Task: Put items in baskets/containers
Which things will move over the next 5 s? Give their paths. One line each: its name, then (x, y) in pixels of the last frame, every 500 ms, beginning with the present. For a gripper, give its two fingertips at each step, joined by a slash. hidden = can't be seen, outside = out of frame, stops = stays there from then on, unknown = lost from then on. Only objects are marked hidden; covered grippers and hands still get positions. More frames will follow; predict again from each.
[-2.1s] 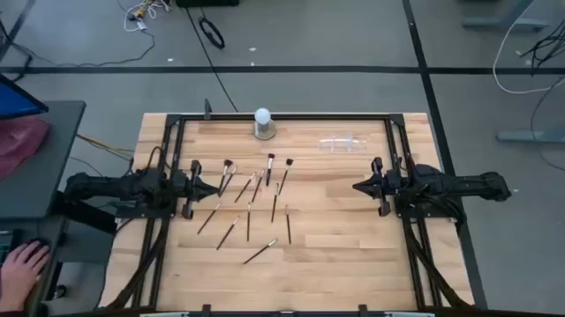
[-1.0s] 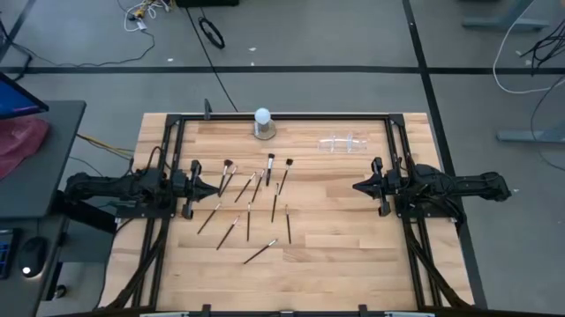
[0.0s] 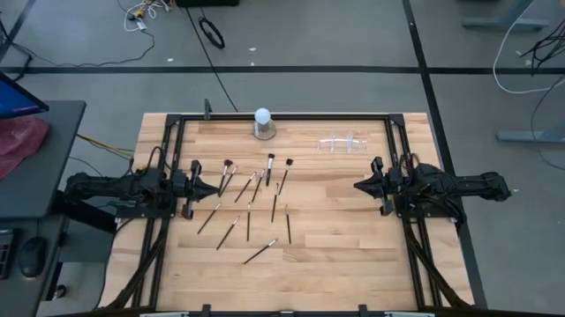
slim round-headed makeup brush: (285, 176) (285, 176) (285, 176) (285, 176) (285, 176) (287, 176) (290, 175) (296, 177) (305, 183) (306, 188) (304, 201)
robot's left gripper: (219, 190)/(219, 190) (219, 190)/(219, 190) (219, 190)/(219, 190) (219, 188)/(219, 188) (220, 187)/(220, 187) (220, 187)/(220, 187) (220, 185)/(220, 185) (219, 183)/(219, 183) (236, 189)/(236, 189) (273, 196)/(273, 201) (292, 199)/(288, 215)
robot's right gripper: (355, 185)/(355, 185) (352, 177)/(352, 177) (314, 177)/(316, 171) (284, 180)/(293, 170) (285, 168)/(294, 161) (285, 174)/(294, 168) (291, 180)/(293, 177) (296, 181)/(296, 181) (303, 180)/(303, 179) (293, 191)/(293, 191) (300, 216)/(300, 216)

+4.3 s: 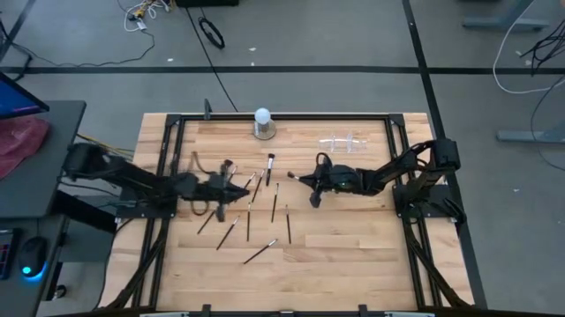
slim round-headed makeup brush: (306, 182) (305, 195) (303, 209) (302, 213) (300, 210) (299, 209) (299, 203) (298, 202) (309, 183) (322, 160) (335, 137)
robot's left gripper: (253, 193)/(253, 193) (287, 196)/(284, 210) (294, 209)/(289, 223) (293, 212)/(292, 217) (296, 214)/(295, 214) (299, 207)/(298, 207) (299, 202)/(299, 203) (299, 200)/(299, 201) (299, 199)/(299, 201) (297, 195)/(296, 205) (297, 195)/(296, 205)
robot's right gripper: (298, 180)/(298, 180) (299, 214)/(299, 214) (300, 216)/(300, 215) (299, 214)/(299, 213) (298, 212)/(297, 209) (301, 212)/(300, 200) (304, 215)/(304, 202) (297, 209)/(298, 201) (298, 202)/(298, 201) (324, 159)/(325, 158) (331, 132)/(332, 132)

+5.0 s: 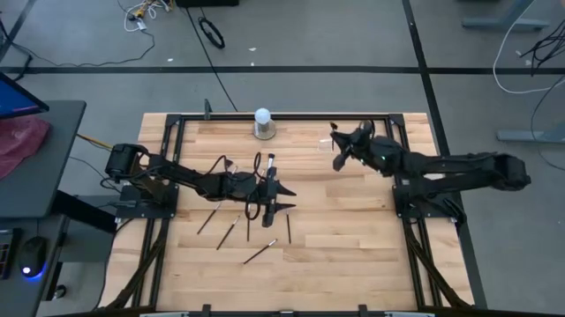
slim round-headed makeup brush: (335, 137) (332, 136) (330, 135) (327, 135) stops
thick flat-headed makeup brush: (269, 170) (269, 170) (269, 170) (269, 170) (269, 170) (269, 170) (269, 170) (271, 169) (280, 167) (295, 178) (301, 186)
thin black makeup brush: (258, 186) (258, 186) (258, 186) (258, 186) (258, 186) (258, 186) (258, 186) (256, 185) (249, 184) (241, 184) (238, 183)
robot's left gripper: (297, 195)/(296, 205) (297, 195)/(296, 205) (297, 195)/(296, 205) (297, 195)/(296, 205) (297, 195)/(296, 205) (276, 179)/(280, 188) (270, 166)/(278, 173) (270, 166)/(276, 171) (282, 169)/(283, 171) (301, 180)/(302, 182) (302, 184)/(302, 187)
robot's right gripper: (331, 132)/(332, 132) (328, 122)/(328, 122) (326, 129)/(326, 128) (326, 133)/(328, 131) (323, 130)/(330, 124) (309, 187)/(310, 177) (308, 204)/(309, 197) (306, 201)/(307, 193) (310, 200)/(312, 192) (314, 196)/(316, 186) (298, 193)/(301, 182)

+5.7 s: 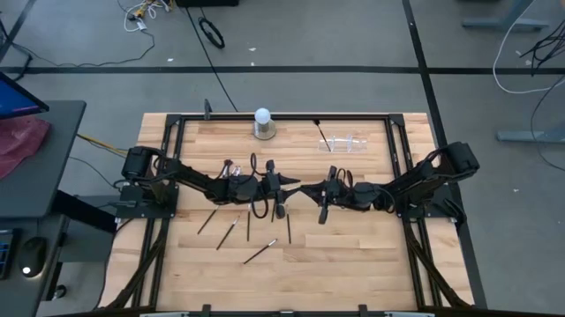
thick flat-headed makeup brush: (306, 190) (315, 205) (316, 207) (319, 206) (320, 208) (313, 220) (309, 226) (308, 226) (307, 219) (305, 208) (305, 199)
robot's left gripper: (301, 183)/(303, 190) (299, 184)/(301, 194) (298, 184)/(301, 194) (298, 184)/(301, 194) (297, 187)/(298, 199) (301, 207)/(299, 219) (299, 221)/(295, 234) (309, 225)/(305, 237) (307, 230)/(306, 234) (310, 201)/(309, 204) (309, 197)/(309, 201)
robot's right gripper: (301, 188)/(301, 186) (308, 188)/(308, 187) (315, 216)/(315, 205) (318, 209)/(318, 206) (319, 206)/(319, 205) (311, 228)/(310, 226) (308, 229)/(307, 227) (307, 228)/(306, 226) (304, 227)/(302, 223) (303, 210)/(305, 193) (300, 205)/(301, 198)

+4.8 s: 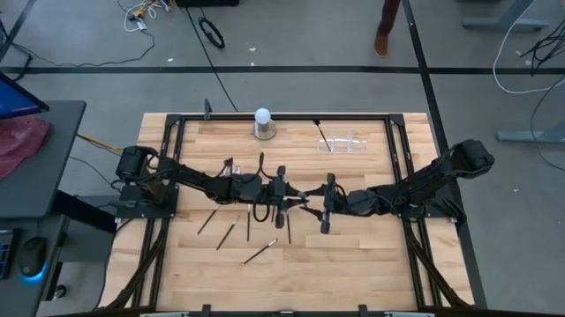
thick flat-headed makeup brush: (304, 201) (308, 196) (334, 158) (346, 132) (343, 132) (343, 133) stops
robot's left gripper: (309, 197)/(309, 201) (309, 196)/(309, 202) (302, 190)/(303, 203) (302, 190)/(303, 202) (302, 190)/(303, 202) (302, 190)/(303, 202) (302, 190)/(303, 202) (302, 190)/(303, 202) (263, 186)/(268, 197) (214, 179)/(223, 185) (220, 173)/(230, 178)
robot's right gripper: (300, 207)/(302, 195) (301, 201)/(301, 199) (331, 151)/(332, 150) (344, 127)/(346, 126) (339, 132)/(340, 131) (341, 134)/(343, 132) (340, 135)/(344, 131) (337, 130)/(344, 124) (318, 178)/(320, 169) (306, 204)/(308, 195) (304, 203)/(306, 193)

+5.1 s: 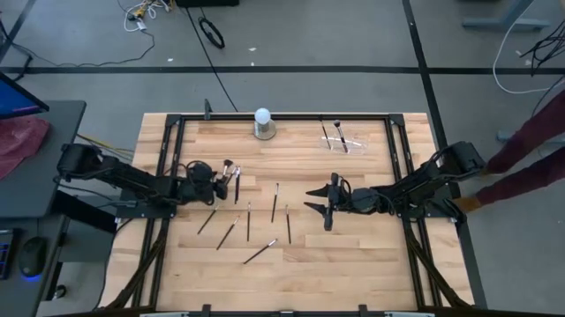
large fluffy makeup brush: (224, 177) (224, 177) (222, 177) (222, 176) (222, 176) (220, 177) (223, 172) (257, 178) (289, 192) (290, 196) (291, 196)
robot's left gripper: (219, 173)/(229, 178) (219, 173)/(228, 178) (219, 175)/(224, 177) (220, 177)/(221, 178) (220, 177)/(221, 178) (223, 177)/(223, 178) (226, 170)/(227, 171) (259, 179)/(260, 180) (288, 192)/(289, 193) stops
robot's right gripper: (304, 203)/(306, 193) (304, 203)/(306, 193) (304, 203)/(306, 194) (305, 205)/(306, 196) (305, 207)/(307, 198) (305, 207)/(307, 198) (306, 206)/(307, 197) (298, 202)/(300, 191) (291, 202)/(295, 187) (299, 203)/(300, 190) (295, 205)/(296, 192)

